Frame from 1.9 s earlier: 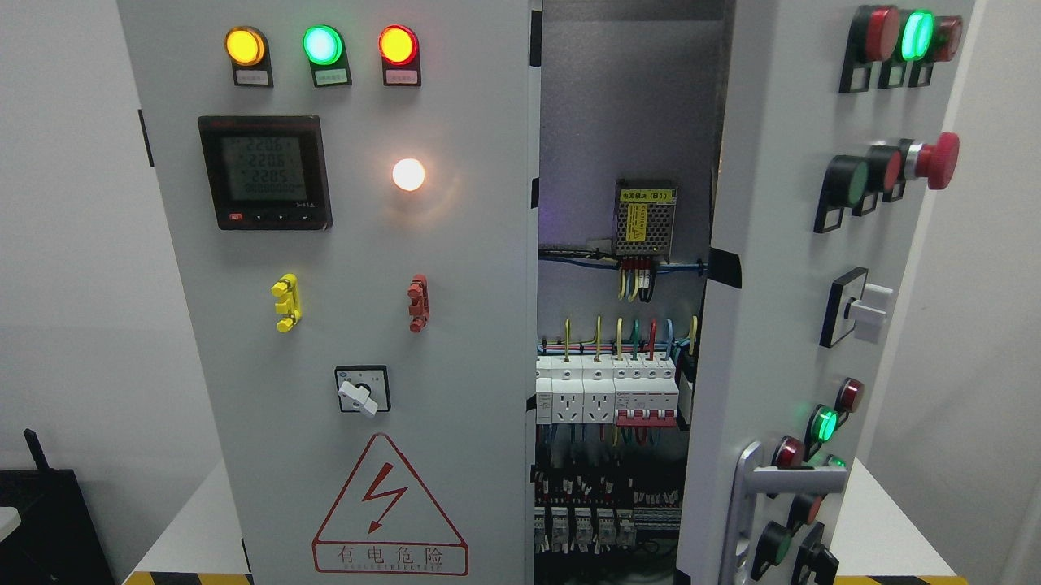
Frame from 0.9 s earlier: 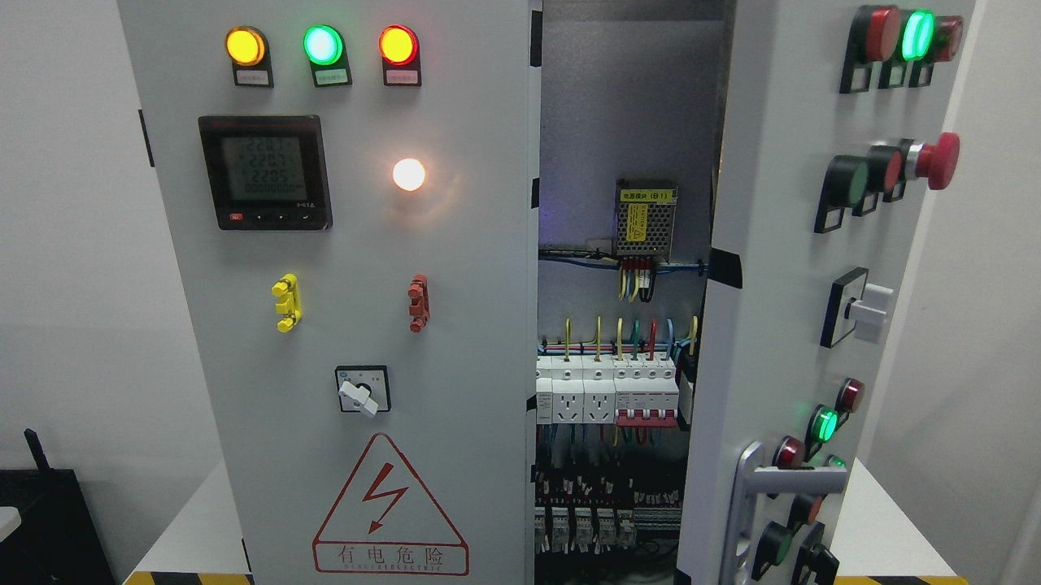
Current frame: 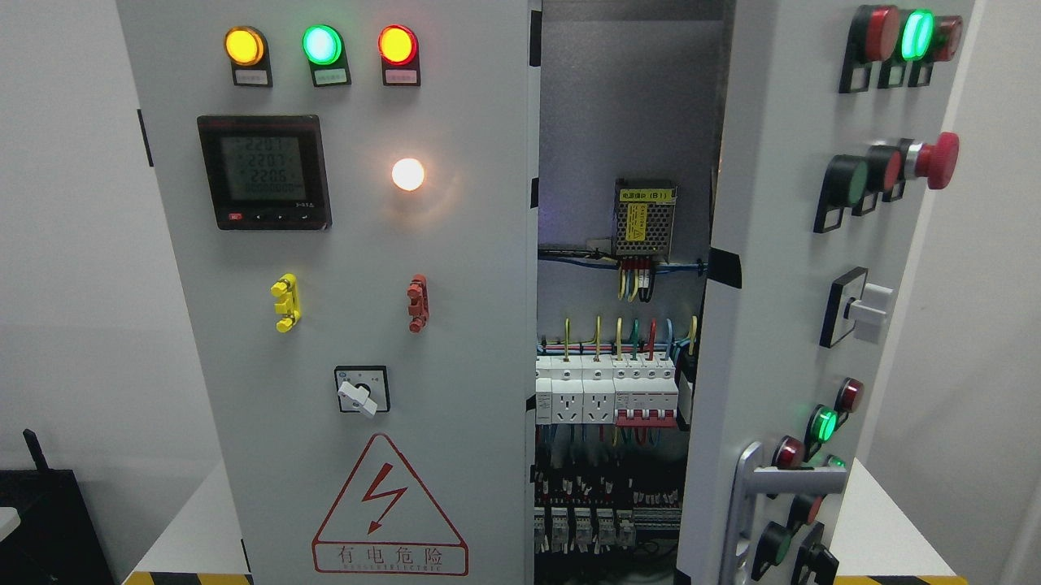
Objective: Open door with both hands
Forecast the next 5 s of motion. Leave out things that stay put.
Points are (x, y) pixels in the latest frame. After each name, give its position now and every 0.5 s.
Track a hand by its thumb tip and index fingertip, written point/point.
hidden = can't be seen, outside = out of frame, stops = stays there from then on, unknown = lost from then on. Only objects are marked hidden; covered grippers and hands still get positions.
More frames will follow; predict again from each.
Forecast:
left robot hand: outside outside outside outside outside outside (0, 333)/(23, 340) (62, 314)/(124, 321) (140, 290)/(252, 298) (218, 265)/(379, 275) (354, 251)/(500, 270)

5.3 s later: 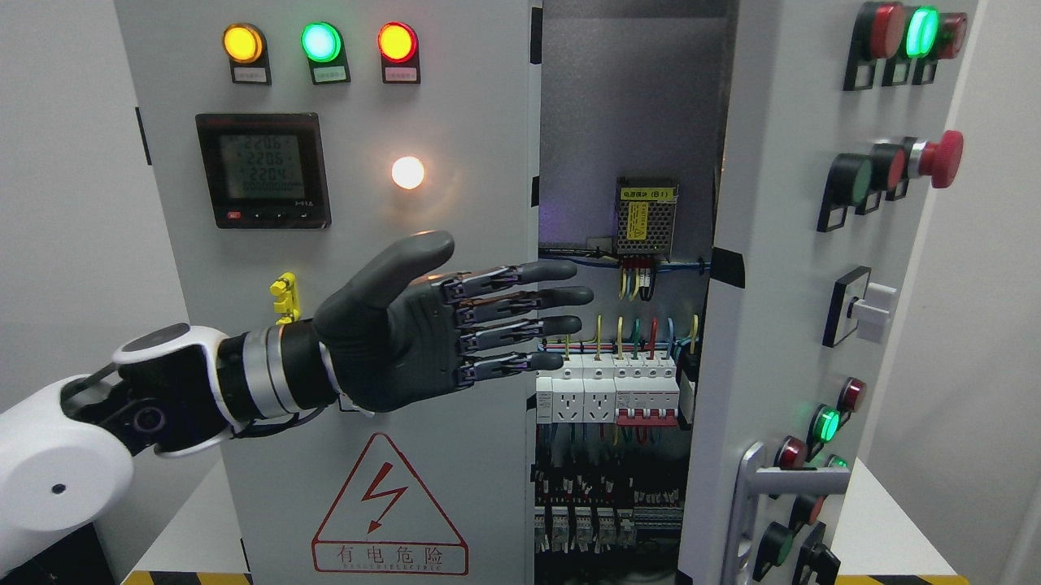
grey cabinet door with handle and push buttons: (817, 289) (817, 289) (817, 289) (845, 289) (901, 299) (953, 309) (959, 309) stops
left robot hand: (447, 244)/(573, 270) (562, 243)/(668, 270) (674, 249)/(760, 276) (750, 258)/(832, 290) (851, 271)/(918, 308) (963, 284)/(1011, 325) (1030, 299)/(1039, 342) (1039, 337)/(1039, 378) (1039, 362)/(1039, 401) (1039, 383)/(1039, 418) (1004, 389)/(1023, 420)

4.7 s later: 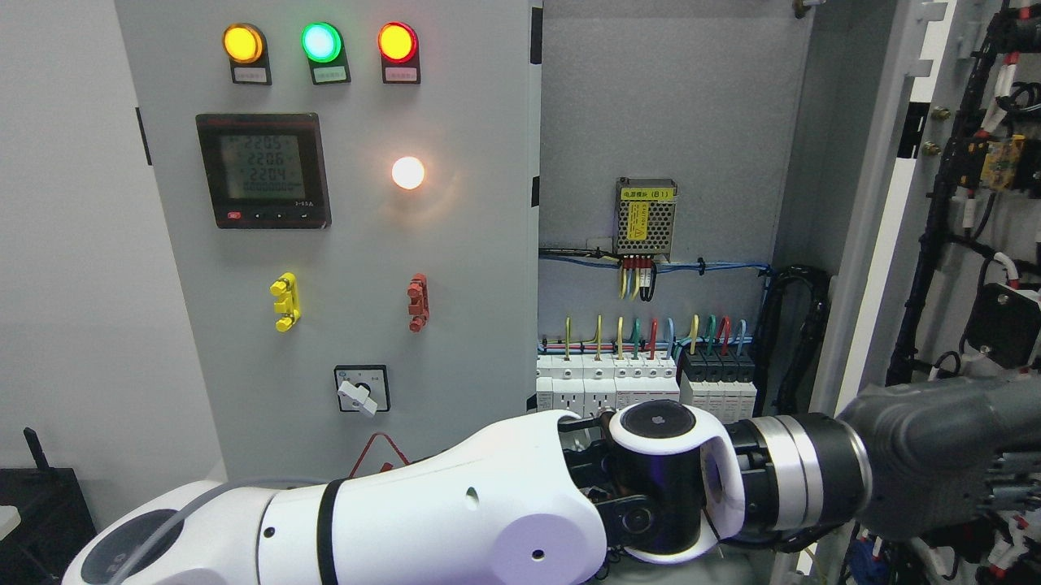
left robot hand: (1039, 392)/(1039, 426) (977, 387)/(1010, 417) (816, 396)/(893, 424) (530, 413)/(608, 431) (381, 484)/(448, 492) outside outside outside outside outside outside

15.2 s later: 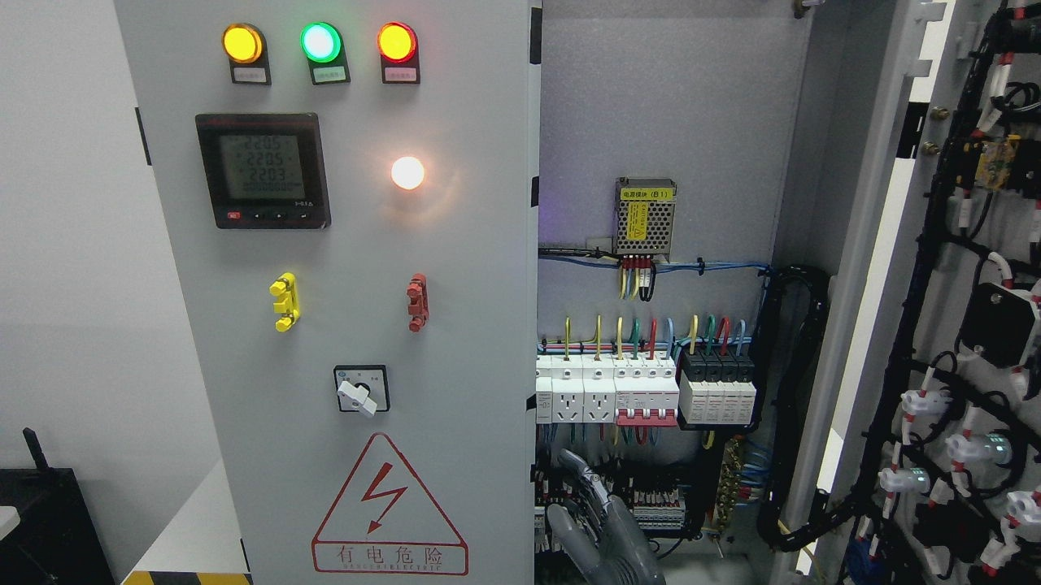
right robot hand: (553, 510)/(561, 453) (550, 497)/(557, 444) (547, 485)/(552, 437) (543, 483)/(545, 435) (545, 480)/(546, 435) (547, 475)/(547, 433) (550, 470)/(548, 429) (549, 468)/(544, 428) stops

